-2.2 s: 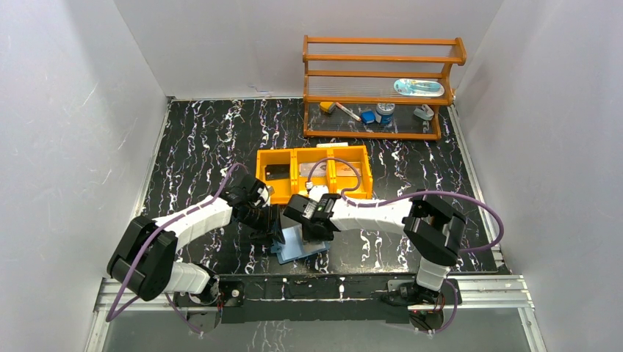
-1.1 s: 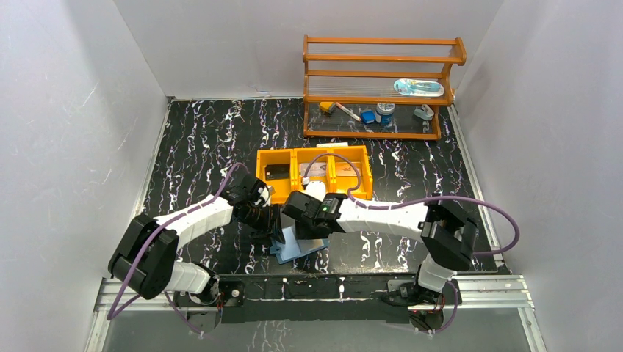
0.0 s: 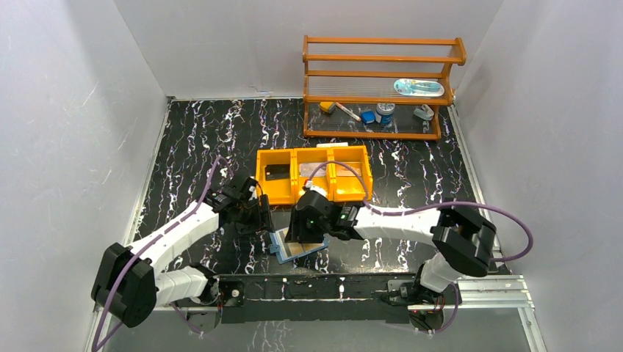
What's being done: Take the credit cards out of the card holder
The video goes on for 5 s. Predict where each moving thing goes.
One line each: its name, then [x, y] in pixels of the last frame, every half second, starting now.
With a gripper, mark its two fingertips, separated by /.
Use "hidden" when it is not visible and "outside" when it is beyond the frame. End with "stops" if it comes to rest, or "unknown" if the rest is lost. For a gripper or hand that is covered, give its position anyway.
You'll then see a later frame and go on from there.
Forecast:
robot's left gripper: [259, 235]/[274, 231] [274, 235]/[286, 233] [277, 238]/[286, 237] [279, 244]/[285, 242] [278, 247]/[283, 246] [278, 247]/[282, 246] [278, 247]/[282, 246] [279, 232]/[288, 231] [286, 240]/[293, 238] [286, 248]/[291, 246] [285, 248]/[288, 247]
robot's right gripper: [286, 239]/[300, 240] [297, 232]/[308, 236] [297, 238]/[307, 241] [295, 239]/[301, 241] [297, 242]/[299, 243] [300, 242]/[300, 243] stops

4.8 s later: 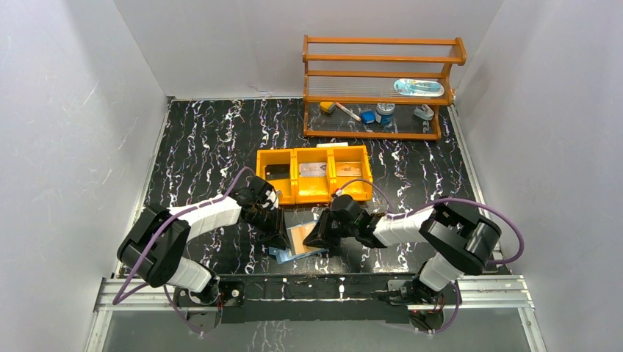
orange card with black stripe: [303, 238] [303, 238] [311, 238] [311, 238] [311, 238] [311, 237] [313, 234] [320, 224] [336, 200] [351, 176] hidden
robot's left gripper: [285, 248]/[289, 247] [285, 248]/[288, 247] [284, 244]/[286, 244] [284, 227]/[289, 227] [294, 240]/[300, 240] [290, 247]/[293, 247] [290, 246]/[293, 246] [285, 243]/[290, 242] [271, 227]/[287, 228] [250, 213]/[277, 212] [231, 200]/[259, 198]
robot's right gripper: [304, 241]/[307, 243] [304, 241]/[305, 241] [310, 240]/[311, 240] [318, 240]/[318, 240] [318, 241]/[318, 242] [310, 238]/[315, 242] [309, 238]/[310, 238] [315, 233]/[315, 233] [319, 222]/[319, 222] [340, 199]/[340, 199] [353, 173]/[353, 173]

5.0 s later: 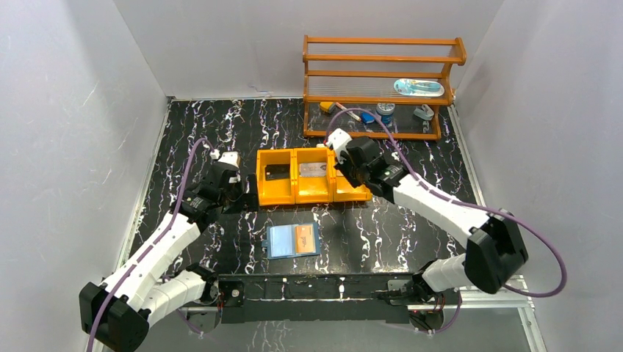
robot's right gripper: [349, 171]/[349, 171] [355, 165]/[355, 165] [351, 158]/[351, 158] [348, 159]/[348, 159] [348, 166]/[349, 161] [348, 169]/[350, 155] [340, 166]/[349, 159] [345, 173]/[353, 173] [348, 179]/[356, 180] [347, 171]/[355, 172] [346, 170]/[357, 171]

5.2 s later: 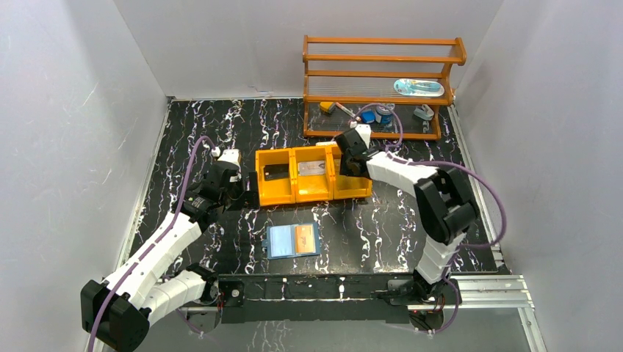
robot's left gripper: [229, 197]/[257, 197] [231, 198]/[259, 198] [261, 205]/[283, 205] [281, 220]/[294, 220] [290, 234]/[300, 233] [294, 236]/[301, 235] [292, 244]/[297, 243] stops
robot's right gripper: [346, 169]/[358, 170] [332, 179]/[348, 182] [304, 223]/[316, 225] [308, 235]/[314, 236] [312, 238]/[315, 239] [312, 238]/[315, 239] [311, 238]/[314, 239] [310, 238]/[312, 239] [311, 237]/[315, 239] [308, 236]/[312, 237] [309, 240]/[310, 240]

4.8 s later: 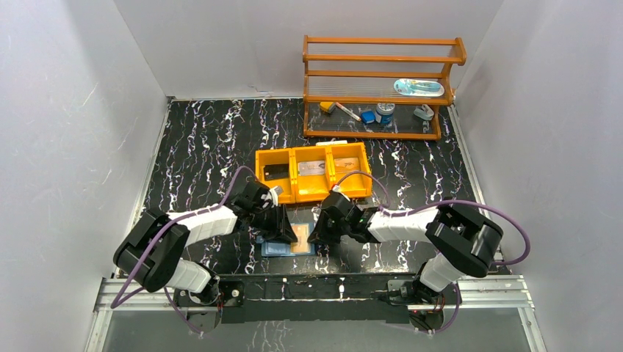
robot's left gripper: [293, 242]/[297, 241] [294, 243]/[294, 243] [292, 241]/[292, 241] [290, 241]/[296, 240] [288, 234]/[298, 233] [287, 235]/[297, 233] [280, 235]/[295, 233] [286, 238]/[294, 236] [281, 238]/[293, 235] [274, 236]/[289, 234] [281, 237]/[293, 235]

